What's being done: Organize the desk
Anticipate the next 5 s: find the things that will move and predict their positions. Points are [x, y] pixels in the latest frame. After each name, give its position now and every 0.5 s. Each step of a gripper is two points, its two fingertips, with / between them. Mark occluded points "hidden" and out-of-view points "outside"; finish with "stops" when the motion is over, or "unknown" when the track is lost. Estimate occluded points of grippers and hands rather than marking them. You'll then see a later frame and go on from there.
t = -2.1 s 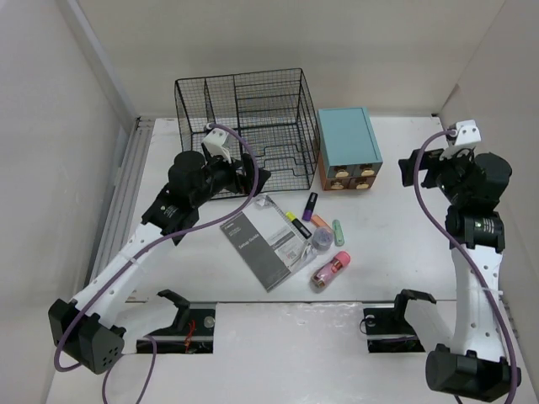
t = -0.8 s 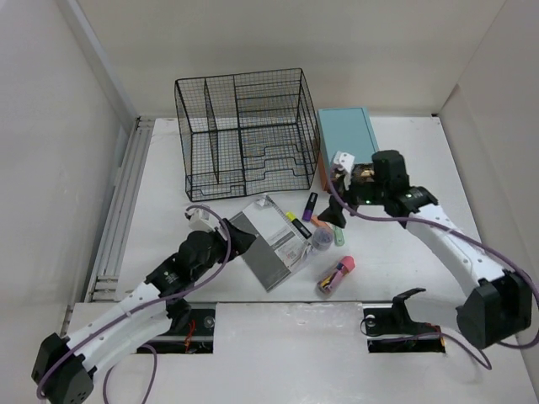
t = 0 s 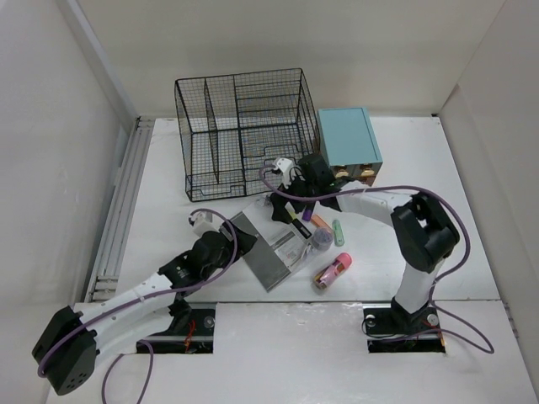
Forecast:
grey and white booklet: [267, 242] [267, 243] [267, 243] [267, 240] [270, 239] [276, 240] [244, 194] [194, 124] [208, 112] [226, 107] [226, 113]
robot's left gripper: [239, 248]/[254, 237] [239, 250]/[255, 239] [244, 251]/[260, 241] [240, 251]/[258, 239] [234, 256]/[252, 243] [258, 237]/[260, 237] [248, 232]/[250, 232] [192, 133]/[197, 132] [210, 117]/[214, 117] [215, 101]/[219, 101] [223, 103]/[227, 103]
robot's right gripper: [272, 218]/[285, 200] [269, 222]/[281, 207] [272, 215]/[273, 214] [269, 213]/[269, 213] [277, 211]/[277, 211] [282, 216]/[282, 216] [298, 202]/[296, 180] [344, 172]/[356, 144] [352, 174]/[365, 148] stops

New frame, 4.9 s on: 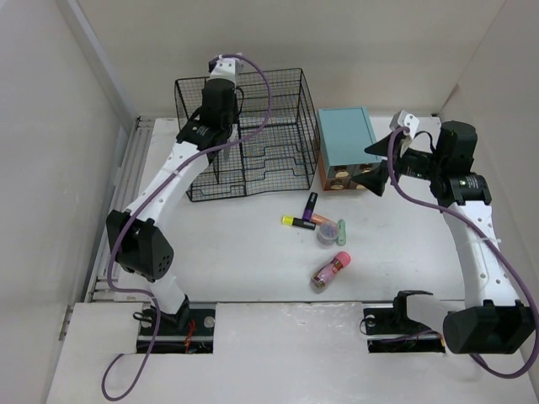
grey and white booklet: [227, 111] [223, 117] [220, 119] [219, 121] [219, 125] [221, 131] [222, 136] [225, 139] stops
robot's left gripper: [222, 106]/[226, 106] [223, 118]/[226, 118] [222, 118]/[226, 117] [223, 119]/[226, 118] [221, 124]/[224, 123] [221, 124]/[224, 124] [215, 142]/[218, 141] [209, 141]/[227, 140] [196, 125]/[223, 120] [196, 91]/[203, 88] [231, 118]/[238, 116]
robot's right gripper: [352, 176]/[364, 150] [351, 177]/[363, 152] [351, 180]/[361, 154] [350, 182]/[360, 156] [350, 183]/[359, 157] [350, 184]/[359, 158] [349, 185]/[358, 159] [349, 186]/[357, 160] stops

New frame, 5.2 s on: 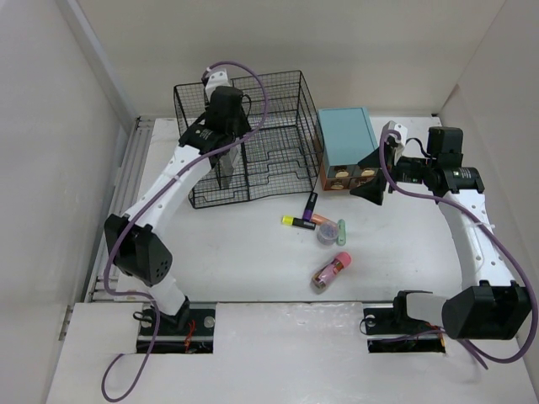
robot's left gripper: [235, 123]/[243, 120] [238, 133]/[247, 131] [241, 138]/[243, 138] [234, 137]/[236, 136] [224, 135]/[235, 134] [220, 130]/[238, 127] [204, 161]/[232, 168] [218, 197]/[241, 202] [216, 195]/[239, 200] stops
robot's right gripper: [350, 189]/[357, 164] [350, 189]/[357, 164] [350, 189]/[357, 164] [350, 189]/[357, 164] [350, 190]/[357, 164] [350, 190]/[357, 164] [362, 174]/[385, 155] [339, 190]/[353, 188] [334, 177]/[347, 181] [334, 172]/[342, 175] [337, 183]/[345, 186]

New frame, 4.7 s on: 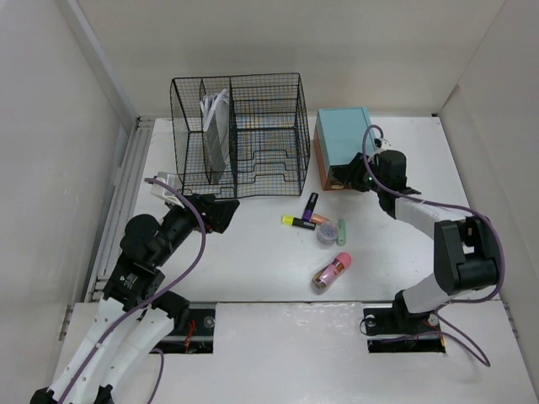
clear drawer with gold handle: [339, 163] [342, 174] [344, 183] [344, 191] [344, 192] [345, 189] hidden hidden [345, 189] stops
robot's right gripper: [335, 174]/[343, 177] [337, 190]/[345, 192] [332, 200]/[348, 200] [337, 222]/[351, 213] [331, 228]/[343, 222] [332, 219]/[345, 209] [331, 223]/[341, 209] [316, 234]/[319, 208] [323, 233]/[326, 207] [324, 244]/[325, 217] [331, 248]/[331, 227]

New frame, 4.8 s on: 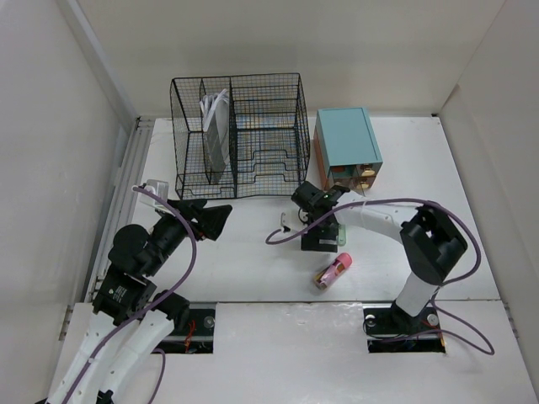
clear round paper clip jar: [328, 233] hidden hidden hidden hidden hidden [346, 186] [346, 186] [347, 188] [347, 188] hidden
robot's left gripper: [206, 198]/[231, 205] [206, 200]/[231, 206] [206, 199]/[230, 205] [205, 199]/[230, 205] [205, 199]/[230, 205] [204, 199]/[229, 206] [204, 199]/[229, 206] [204, 199]/[229, 206] [204, 199]/[229, 206] [222, 201]/[241, 206] [238, 201]/[254, 203]
robot's right gripper: [330, 249]/[330, 224] [330, 246]/[330, 229] [314, 209]/[317, 188] [347, 181]/[357, 163] [349, 182]/[358, 165] [351, 191]/[359, 174] [348, 192]/[356, 174] [346, 194]/[354, 174] [348, 172]/[348, 172] [347, 227]/[347, 227] [341, 197]/[341, 197]

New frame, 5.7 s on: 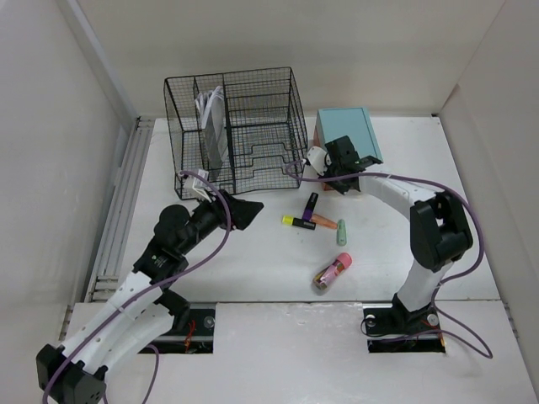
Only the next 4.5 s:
clear drawer with gold handle: [365, 162] hidden [365, 162] [365, 162] [365, 162] [366, 162] [367, 166] [370, 180] stops
robot's left gripper: [245, 200]/[262, 203] [249, 200]/[264, 202] [285, 209]/[303, 214] [279, 211]/[300, 220] stops
robot's right gripper: [340, 184]/[340, 184] [344, 204]/[345, 198] [363, 190]/[370, 187] [359, 177]/[370, 179] [360, 173]/[371, 178] [361, 171]/[368, 175] [364, 182]/[371, 185] [366, 198]/[377, 201] [361, 216]/[370, 216] [331, 217]/[332, 193]

